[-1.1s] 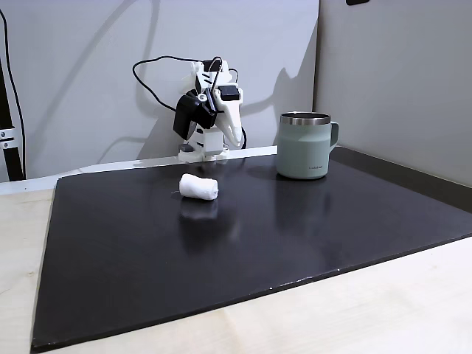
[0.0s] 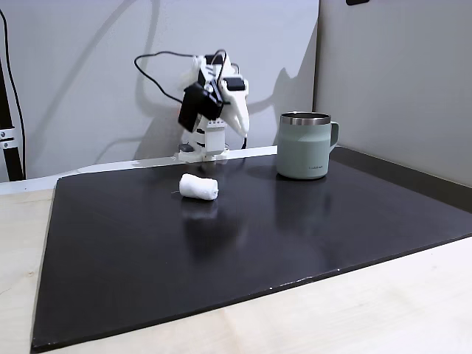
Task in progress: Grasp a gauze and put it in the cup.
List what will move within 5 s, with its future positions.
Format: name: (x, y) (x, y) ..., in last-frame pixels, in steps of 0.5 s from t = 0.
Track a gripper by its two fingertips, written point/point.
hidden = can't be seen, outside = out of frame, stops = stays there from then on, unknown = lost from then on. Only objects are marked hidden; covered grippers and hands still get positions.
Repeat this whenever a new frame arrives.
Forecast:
white gauze roll: (198, 187) (198, 187) (198, 187) (198, 187) (198, 187) (198, 187) (200, 179) (205, 150) (216, 109) (249, 87) (294, 89)
white robot gripper: (246, 136)/(244, 137) (224, 116)/(225, 115) (201, 128)/(212, 126) (193, 152)/(209, 147) (192, 174)/(207, 167) (190, 196)/(206, 186) (193, 188)/(205, 178) (199, 159)/(208, 150) (212, 117)/(218, 109) (248, 92)/(249, 87) (299, 94)/(291, 90)

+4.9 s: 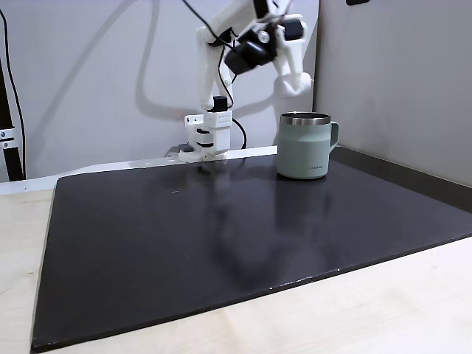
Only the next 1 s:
white gauze roll: (293, 86) (301, 102) (302, 105)
white robot gripper: (297, 90)/(290, 86) (305, 108)/(295, 104) (308, 110)/(296, 107)

